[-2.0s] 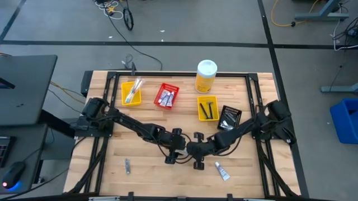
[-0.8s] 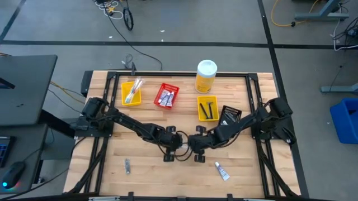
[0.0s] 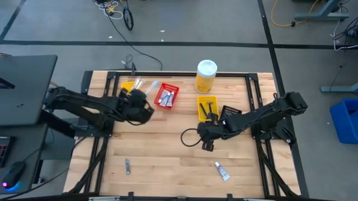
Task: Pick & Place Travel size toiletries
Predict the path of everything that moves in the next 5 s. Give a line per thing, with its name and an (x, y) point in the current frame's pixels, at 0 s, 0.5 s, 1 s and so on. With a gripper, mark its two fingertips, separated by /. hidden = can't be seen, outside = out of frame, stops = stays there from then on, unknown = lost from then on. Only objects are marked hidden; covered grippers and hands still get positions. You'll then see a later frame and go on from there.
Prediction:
wrapped blue toothbrush: (150, 89) (144, 87) (138, 85) (133, 84) (133, 84) (133, 84) (132, 85) stops
robot's left gripper: (146, 97)/(146, 97) (138, 92)/(138, 92) (136, 88)/(136, 88) (130, 93)/(132, 93) (132, 88)/(136, 90) (129, 92)/(134, 94) (131, 86)/(136, 88) (151, 98)/(154, 100) (155, 119)/(157, 122) (157, 124)/(160, 127) (165, 123)/(168, 127)
robot's right gripper: (201, 135)/(202, 129) (200, 134)/(201, 128) (198, 132)/(200, 126) (198, 132)/(200, 126) (198, 132)/(200, 126) (198, 132)/(200, 126) (198, 132)/(200, 126) (198, 132)/(200, 126) (199, 137)/(201, 130) (213, 156)/(216, 149) (217, 169)/(221, 162)

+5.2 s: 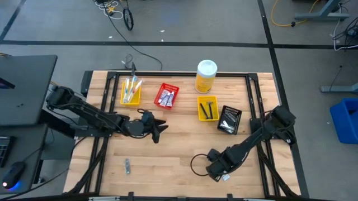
small toothpaste tube: (223, 171) (211, 162) (199, 152) (188, 143) (183, 132) (178, 122) (175, 117) (175, 117) (173, 118) (171, 108) (170, 98)
robot's left gripper: (166, 122)/(168, 127) (166, 122)/(169, 126) (166, 122)/(169, 127) (169, 127)/(171, 132) (176, 128)/(178, 134) (177, 118)/(180, 123) (177, 114)/(180, 120) (177, 115)/(179, 118) (178, 116)/(178, 116) (173, 114)/(174, 114) (168, 101)/(168, 101)
robot's right gripper: (217, 169)/(222, 163) (218, 167)/(220, 163) (210, 163)/(211, 160) (184, 142)/(184, 138) (178, 117)/(180, 113) (177, 110)/(179, 107) (174, 109)/(176, 106) (175, 109)/(177, 107) (174, 113)/(177, 108) (188, 119)/(192, 111) (192, 121)/(196, 115)

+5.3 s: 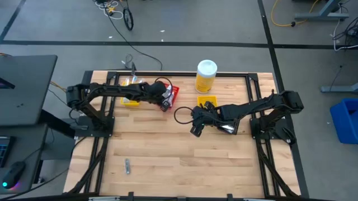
robot's left gripper: (164, 100)/(165, 100) (161, 101)/(161, 101) (160, 103)/(161, 104) (163, 98)/(165, 100) (158, 108)/(160, 111) (142, 134)/(145, 137) (134, 150)/(138, 152) (126, 158)/(130, 159) (123, 163)/(128, 164) (129, 166)/(135, 167) (129, 170)/(135, 170)

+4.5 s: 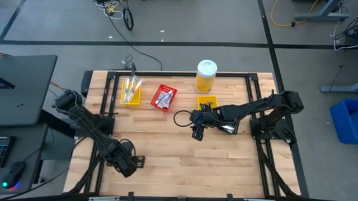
silver nail clipper: hidden hidden hidden hidden hidden hidden (149, 156) (164, 153) (184, 149) stops
robot's left gripper: (129, 166)/(135, 167) (129, 170)/(135, 170) (125, 169)/(132, 170) (124, 169)/(131, 170) (124, 171)/(130, 172) (128, 170)/(131, 171) (143, 162)/(145, 163) (170, 154)/(172, 156) (181, 152)/(182, 155) stops
robot's right gripper: (191, 127)/(194, 119) (190, 128)/(193, 120) (190, 128)/(193, 121) (190, 129)/(193, 121) (190, 128)/(192, 121) (189, 129)/(192, 122) (189, 132)/(190, 125) (189, 147)/(187, 139) (188, 155)/(186, 146) (184, 155)/(182, 148) (185, 153)/(184, 149)

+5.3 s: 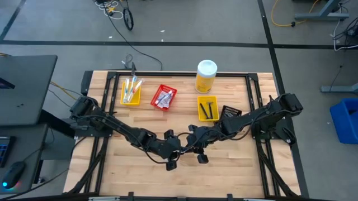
silver nail clipper: (186, 150) (186, 150) (188, 149) (195, 147) hidden hidden hidden hidden hidden hidden (229, 118)
robot's left gripper: (184, 150)/(184, 153) (184, 150)/(184, 153) (184, 148)/(185, 153) (184, 142)/(186, 149) (184, 138)/(186, 145) (184, 135)/(186, 142) (184, 136)/(186, 143) (184, 136)/(186, 143) (176, 132)/(178, 139) (151, 112)/(152, 115) (140, 119)/(140, 119)
robot's right gripper: (185, 152)/(185, 149) (186, 152)/(185, 150) (187, 152)/(186, 150) (197, 147)/(197, 145) (220, 129)/(221, 127) (232, 127)/(233, 125) (232, 120)/(233, 118) (230, 123)/(234, 115) (218, 123)/(221, 116) (212, 118)/(212, 118) (210, 117)/(210, 117)

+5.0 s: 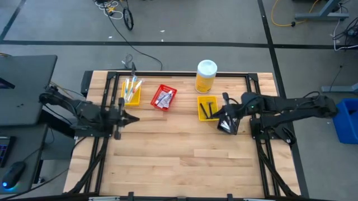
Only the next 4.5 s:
robot's left gripper: (140, 119)/(140, 119) (134, 120)/(134, 120) (136, 123)/(136, 123) (135, 125)/(135, 125) (136, 126)/(136, 127) (137, 130)/(137, 130) stops
robot's right gripper: (210, 117)/(210, 117) (219, 119)/(219, 119) (222, 121)/(222, 121) stops

